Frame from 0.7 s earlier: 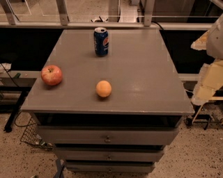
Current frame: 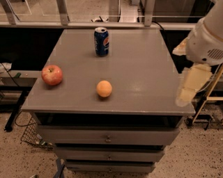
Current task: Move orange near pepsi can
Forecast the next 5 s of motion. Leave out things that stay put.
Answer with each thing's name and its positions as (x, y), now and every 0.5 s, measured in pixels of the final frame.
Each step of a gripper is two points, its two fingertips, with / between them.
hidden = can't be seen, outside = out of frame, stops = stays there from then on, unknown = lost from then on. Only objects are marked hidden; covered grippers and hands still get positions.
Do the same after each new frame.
orange: (104, 89) (104, 89) (104, 89) (103, 89) (103, 89) (103, 89) (103, 89) (103, 89) (101, 88) (102, 86) (114, 75)
robot gripper with beige fingers: (180, 104)/(174, 52) (161, 108)/(152, 60) (141, 111)/(131, 69) (126, 112)/(115, 74) (120, 109)/(111, 72) (116, 109)/(110, 72) (111, 105)/(107, 77) (107, 100)/(105, 81) (105, 98)/(104, 83) (106, 95)/(105, 82) (117, 85)/(116, 72)

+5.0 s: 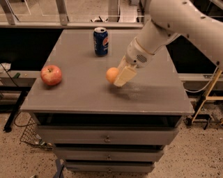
orange: (114, 75) (123, 62) (124, 55) (121, 52) (118, 48) (115, 48) (114, 49) (112, 50) stops
robot gripper with beige fingers: (117, 85)/(116, 72) (125, 71)/(125, 58) (126, 64)/(126, 52) (122, 61)/(123, 50) (119, 56)/(120, 46) (116, 56)/(117, 46) (114, 57)/(115, 47) (112, 59)/(114, 48) (111, 60)/(114, 47) (111, 62)/(117, 46) (112, 62)/(124, 43)

